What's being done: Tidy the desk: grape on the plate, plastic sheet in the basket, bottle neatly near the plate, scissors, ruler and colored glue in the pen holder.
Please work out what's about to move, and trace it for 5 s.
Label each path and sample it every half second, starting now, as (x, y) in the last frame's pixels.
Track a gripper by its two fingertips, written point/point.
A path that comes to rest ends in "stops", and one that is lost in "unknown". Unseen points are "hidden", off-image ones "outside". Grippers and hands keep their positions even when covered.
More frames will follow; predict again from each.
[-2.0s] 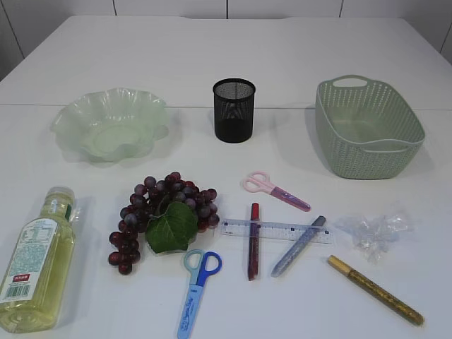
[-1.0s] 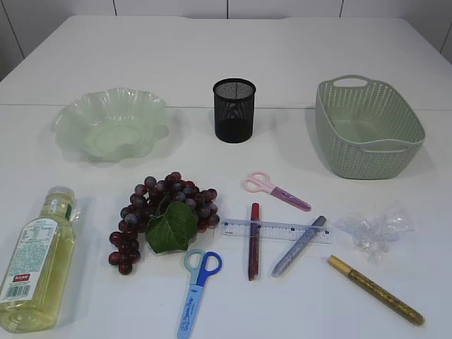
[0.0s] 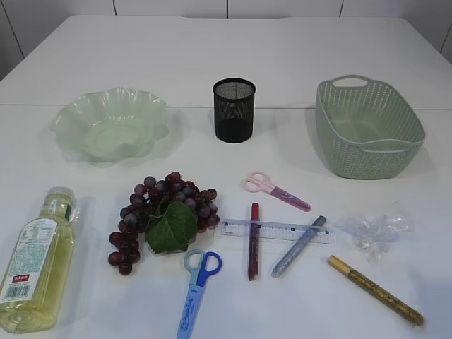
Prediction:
purple grape bunch with leaf: (162, 217) (162, 217) (162, 217) (162, 217) (162, 217) (162, 219) (162, 220) (163, 220) (163, 220) (158, 211) (147, 184)
left gripper: outside outside (93, 177)/(102, 167) (134, 192)/(142, 184) (152, 206)/(168, 194) (153, 213)/(171, 199) (157, 210)/(170, 200) (161, 207)/(168, 200) (160, 206)/(168, 199) (159, 192)/(166, 185) (150, 161)/(159, 153)

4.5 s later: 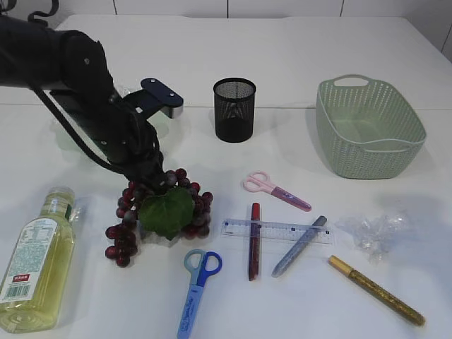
purple grape bunch with leaf: (158, 212) (147, 187) (142, 123) (130, 64) (87, 49) (102, 82) (104, 119) (104, 125) stops
left gripper: (159, 193)/(166, 186) (151, 163)/(159, 156) (141, 95)/(150, 87) (123, 31)/(132, 21) (80, 18)/(88, 11) (105, 62)/(111, 54) (102, 75)/(117, 65) (93, 83)/(101, 73) (54, 105)/(61, 93) (11, 156)/(19, 140) (2, 169)/(11, 151)
right gripper: outside outside outside outside outside outside outside outside outside (429, 194)/(451, 216) (386, 198)/(433, 221)

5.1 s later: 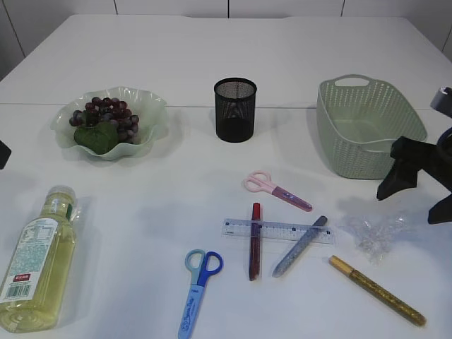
crumpled clear plastic sheet: (375, 232) (375, 232) (373, 232) (371, 236) (370, 232) (370, 164) (368, 98) (368, 94) (367, 130) stops
left gripper: (2, 169)/(11, 151) (2, 169)/(11, 151) (3, 166)/(11, 149) (4, 164)/(12, 146) (4, 163)/(12, 145) (4, 163)/(12, 146) (3, 166)/(12, 149) (4, 168)/(13, 150) (8, 167)/(15, 150) (8, 167)/(16, 150) (5, 178)/(13, 160)
right gripper: (378, 198)/(429, 222) (372, 207)/(422, 231) (362, 215)/(408, 241) (364, 223)/(394, 237) (370, 219)/(389, 222) (371, 150)/(389, 153) (368, 84)/(385, 86) (366, 78)/(382, 81) (354, 76)/(385, 87) (403, 73)/(447, 77) outside

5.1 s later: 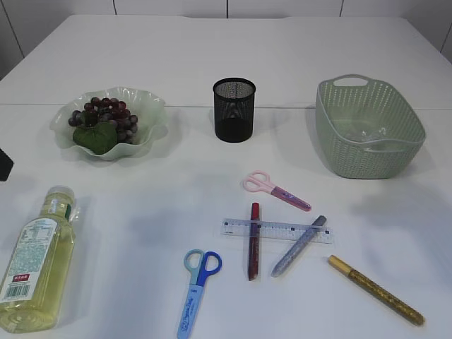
bottle of yellow liquid: (40, 263) (40, 263) (40, 263) (40, 263) (40, 263) (40, 263) (41, 262) (52, 230) (67, 188) (82, 145) (98, 137)
left gripper: (5, 181)/(13, 163) (2, 210)/(30, 204) (0, 239)/(48, 245) (0, 266)/(57, 265) (1, 280)/(63, 278) (2, 281)/(65, 282) (3, 278)/(62, 283) (21, 245)/(76, 253) (44, 204)/(95, 213) (66, 163)/(114, 173) (83, 153)/(129, 161)

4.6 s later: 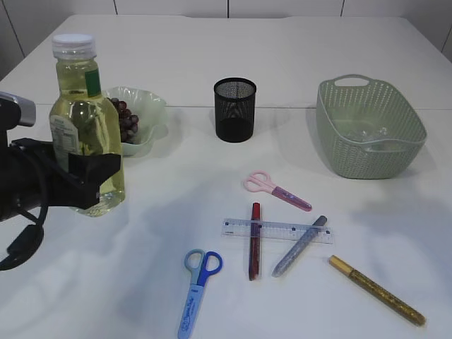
bottle of yellow liquid: (86, 133) (102, 138) (112, 146) (119, 149) (121, 151) stops
left gripper: (73, 151)/(119, 162) (87, 154)/(133, 161) (95, 160)/(140, 165) (100, 161)/(145, 165) (98, 148)/(148, 153) (94, 129)/(149, 135) (85, 64)/(130, 73) (38, 94)/(85, 112) (20, 142)/(43, 171) (9, 168)/(18, 207) (4, 170)/(13, 214)

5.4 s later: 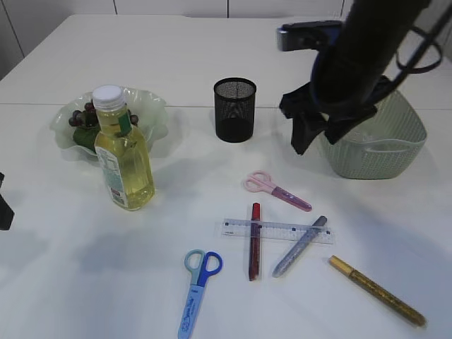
pink scissors: (274, 190) (274, 190) (274, 190) (274, 190) (274, 190) (274, 190) (275, 190) (275, 191) (266, 171) (249, 127) (235, 78)
left gripper: (3, 177)/(11, 222) (3, 176)/(11, 220) (4, 171)/(12, 212) (4, 169)/(13, 210) (4, 169)/(13, 210) (4, 169)/(13, 210) (4, 169)/(13, 210) (4, 169)/(13, 210) (4, 170)/(13, 211) (4, 172)/(12, 214) (2, 177)/(11, 219)
right gripper: (299, 154)/(331, 143) (270, 165)/(293, 149) (272, 184)/(291, 169) (270, 199)/(287, 183) (270, 203)/(285, 187) (272, 201)/(284, 186) (273, 199)/(282, 188) (274, 198)/(280, 189) (264, 178)/(271, 169) (247, 132)/(253, 124) (232, 81)/(239, 73)

